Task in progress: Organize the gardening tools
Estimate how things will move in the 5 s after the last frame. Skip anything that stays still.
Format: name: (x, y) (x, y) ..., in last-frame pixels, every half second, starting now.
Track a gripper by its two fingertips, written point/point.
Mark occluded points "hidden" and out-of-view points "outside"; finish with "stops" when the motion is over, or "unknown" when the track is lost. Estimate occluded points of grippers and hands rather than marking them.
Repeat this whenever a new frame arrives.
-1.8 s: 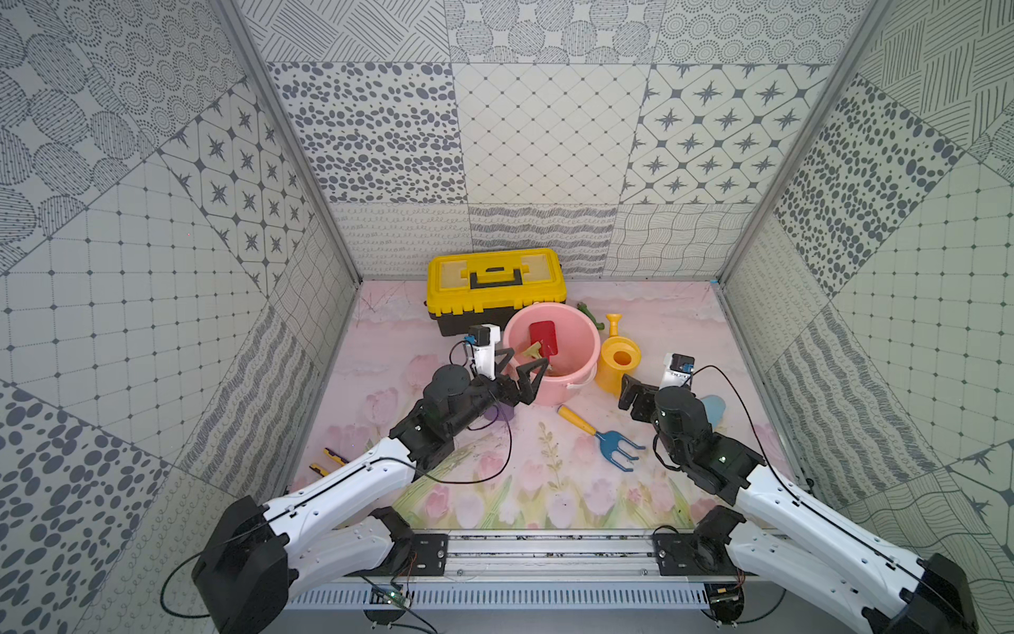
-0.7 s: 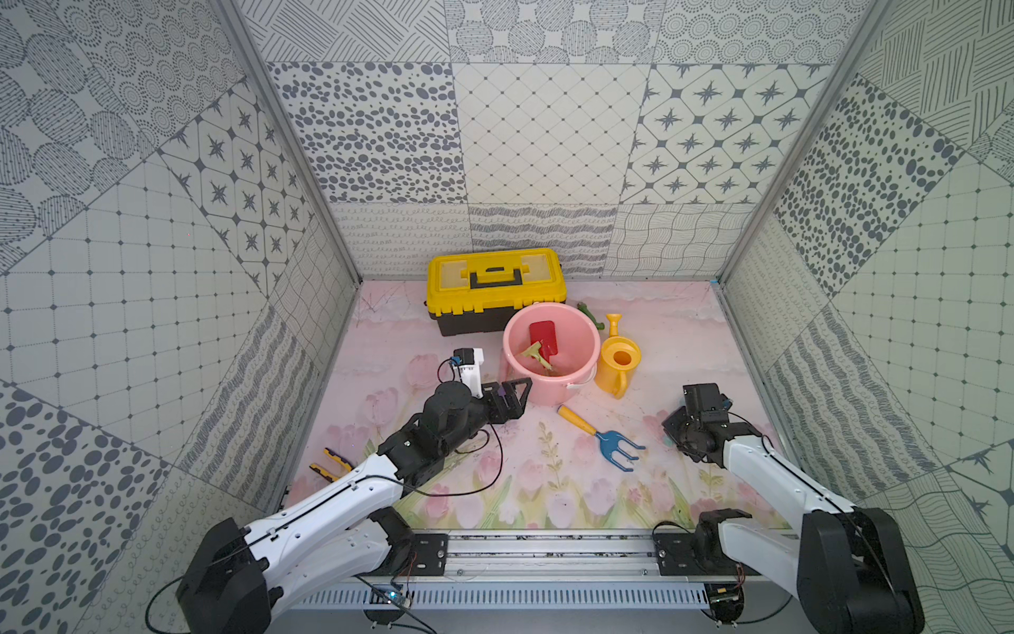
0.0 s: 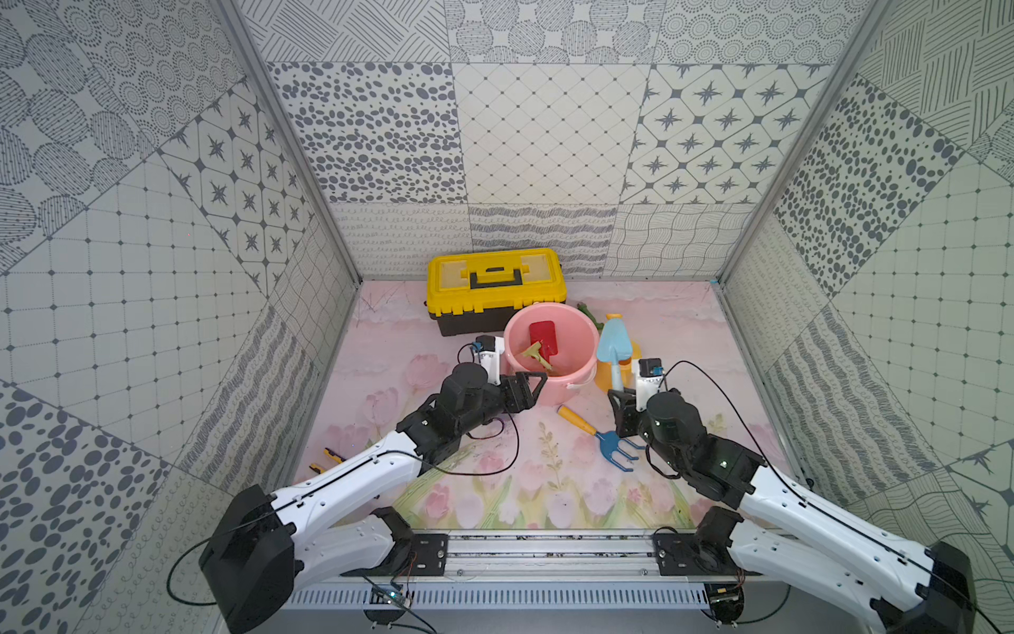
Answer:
light blue trowel: (615, 349) (586, 360) (580, 360) (580, 345) (575, 325) (555, 324) (551, 343) stops
robot's left gripper: (523, 375)/(545, 374) (554, 370)/(569, 372) (570, 350)/(574, 351) (568, 343)/(569, 343) (561, 297)/(562, 298) (550, 301)/(551, 302) (531, 304)/(556, 318) (481, 349)/(504, 343) (479, 429)/(495, 416) (492, 423)/(502, 413) (501, 412)/(501, 411)
robot's right gripper: (610, 391)/(621, 390) (587, 400)/(597, 395) (581, 405)/(590, 399) (574, 410)/(609, 388) (586, 405)/(623, 386) stops

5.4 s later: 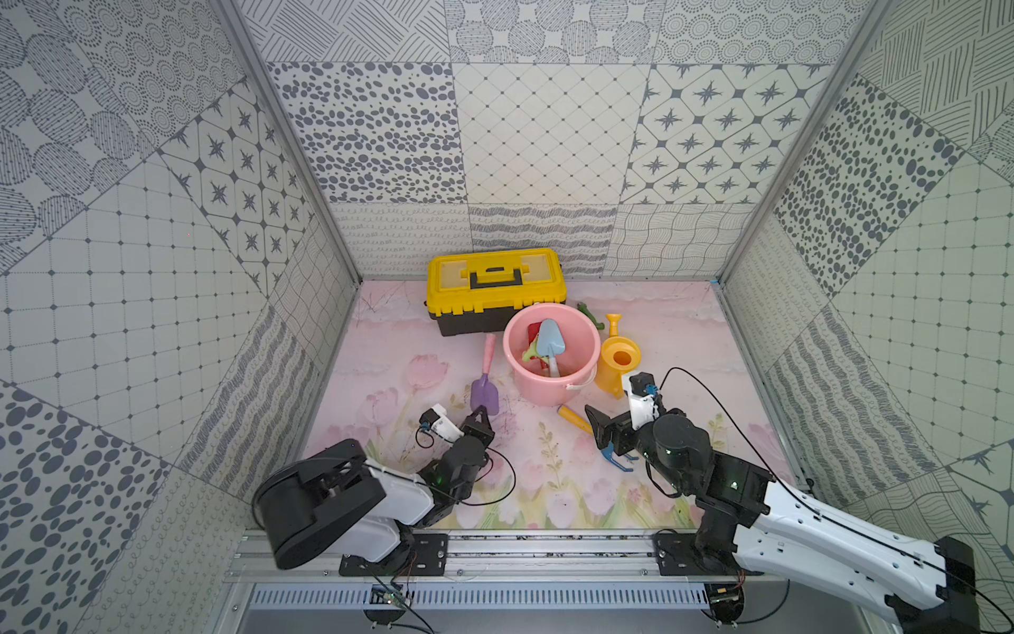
purple shovel with pink handle: (485, 380) (488, 343) (494, 308) (526, 320) (533, 343) (537, 347) (542, 355) stops
robot's left gripper: (484, 406)/(485, 405) (452, 379)/(453, 378) (473, 334)/(475, 333) (499, 337)/(500, 338) (514, 341)/(515, 342) (525, 336)/(526, 337) (537, 323)/(543, 347) (530, 303)/(551, 340) (503, 362)/(541, 380) (482, 402)/(520, 410) (481, 406)/(517, 410)
robot's right gripper: (586, 408)/(624, 391) (586, 407)/(624, 391) (589, 406)/(627, 389) (590, 405)/(628, 388) (591, 405)/(628, 388) (592, 404)/(630, 388) (592, 404)/(630, 388) (591, 405)/(629, 388) (601, 406)/(641, 399) (626, 432)/(656, 443) (634, 455)/(649, 462)

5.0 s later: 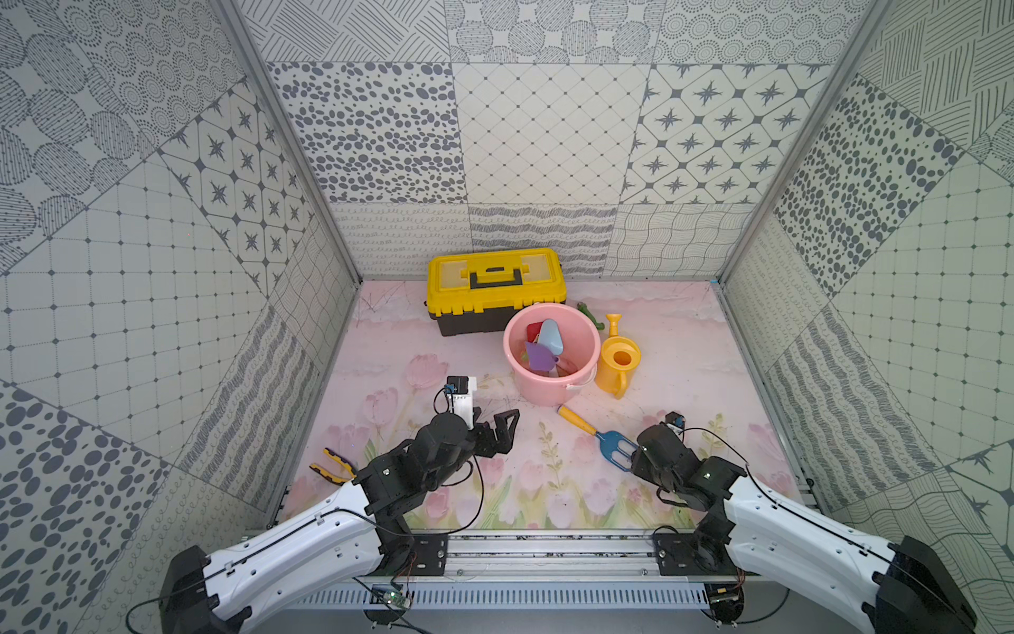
blue garden fork with orange handle: (602, 436) (599, 437) (580, 431) (581, 371) (578, 335) (571, 337) hidden hidden hidden (561, 339) (561, 339)
robot's left gripper: (481, 406)/(517, 410) (487, 406)/(522, 411) (489, 406)/(524, 412) (479, 405)/(512, 411) (482, 407)/(515, 413) (485, 408)/(517, 415) (485, 409)/(517, 415) (486, 409)/(518, 416) (485, 409)/(517, 416) (473, 406)/(509, 409) (445, 376)/(484, 365)
robot's right gripper: (633, 455)/(650, 463) (636, 450)/(639, 451) (620, 427)/(623, 426) (623, 380)/(627, 379) (620, 309)/(624, 308) (595, 302)/(597, 300) (557, 322)/(558, 320) (549, 337)/(559, 313) (562, 310)/(595, 279) (662, 337)/(712, 340) (676, 364)/(719, 375)

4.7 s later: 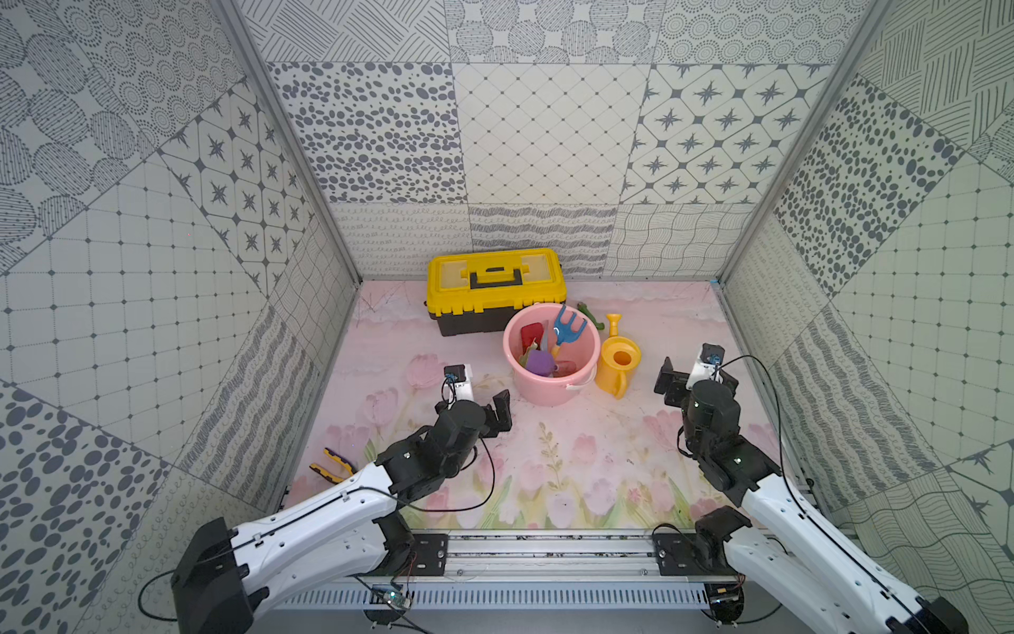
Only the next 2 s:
robot's left gripper: (468, 393)/(507, 390) (417, 371)/(456, 355) (384, 375)/(422, 363) (397, 375)/(434, 369) (405, 373)/(442, 369)
robot's right gripper: (667, 359)/(713, 367) (682, 365)/(724, 378) (662, 361)/(701, 368) (654, 356)/(693, 360) (653, 358)/(692, 362)

